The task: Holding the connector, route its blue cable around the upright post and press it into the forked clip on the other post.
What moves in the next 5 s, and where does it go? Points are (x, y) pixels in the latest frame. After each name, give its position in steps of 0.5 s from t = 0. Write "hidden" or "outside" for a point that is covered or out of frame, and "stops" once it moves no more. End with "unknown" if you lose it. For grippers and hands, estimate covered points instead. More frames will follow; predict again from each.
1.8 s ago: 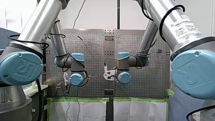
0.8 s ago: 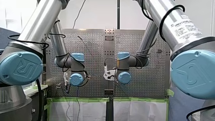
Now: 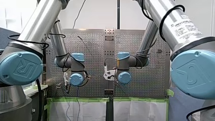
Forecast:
robot's right gripper: (115, 71) (115, 71) (115, 71) (115, 71) (115, 71) (115, 71) (115, 71) (115, 71) (115, 71) (113, 77) (113, 81)

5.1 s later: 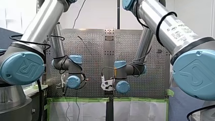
blue cable with connector: (77, 103) (74, 104) (74, 101) (75, 96) (74, 88) (74, 82) (76, 76) (76, 73) (75, 71) (74, 69) (71, 70)
robot's left gripper: (82, 77) (76, 84) (79, 82) (81, 73) (80, 64) (79, 53) (78, 41) (75, 28) (71, 25) (69, 29) (66, 38)
robot's right gripper: (113, 81) (113, 81) (117, 78) (119, 64) (115, 51) (112, 43) (109, 45) (106, 39) (104, 30) (103, 30) (103, 33)

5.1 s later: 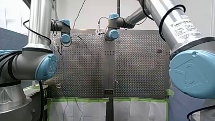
blue cable with connector: (71, 70) (72, 71) (74, 72) (76, 74) (78, 75) (79, 76) (81, 77) (82, 76) (83, 77) (83, 76) (83, 75)
robot's left gripper: (66, 39) (71, 42) (74, 46) (73, 47) stops
robot's right gripper: (103, 34) (103, 36) (103, 44) (104, 55) (105, 60) (107, 69) (110, 85) (116, 98) (122, 102) (124, 96) (128, 89)

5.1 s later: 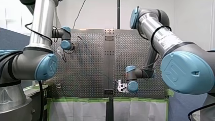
robot's left gripper: (72, 48) (71, 48) (71, 48) (71, 49) (70, 52) (66, 50) (66, 40) (68, 25) (71, 11) (75, 19) (76, 25)
robot's right gripper: (130, 88) (130, 87) (131, 89) (131, 88) (132, 87) (136, 86) stops

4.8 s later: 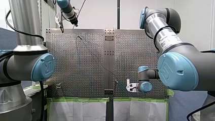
robot's left gripper: (75, 23) (76, 26) (74, 30) (71, 30) (72, 30) (79, 27) (83, 36) (85, 39) (84, 39) (86, 41) (86, 37)

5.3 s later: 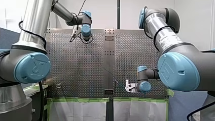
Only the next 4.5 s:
robot's left gripper: (87, 39) (87, 38) (87, 47) (88, 56) (91, 62) (93, 62) (92, 65) (94, 71) (96, 76) (98, 76)
robot's right gripper: (134, 88) (134, 88) (134, 88) (134, 88) (134, 88) (131, 87) (129, 88) (128, 88) (128, 88) (126, 87)

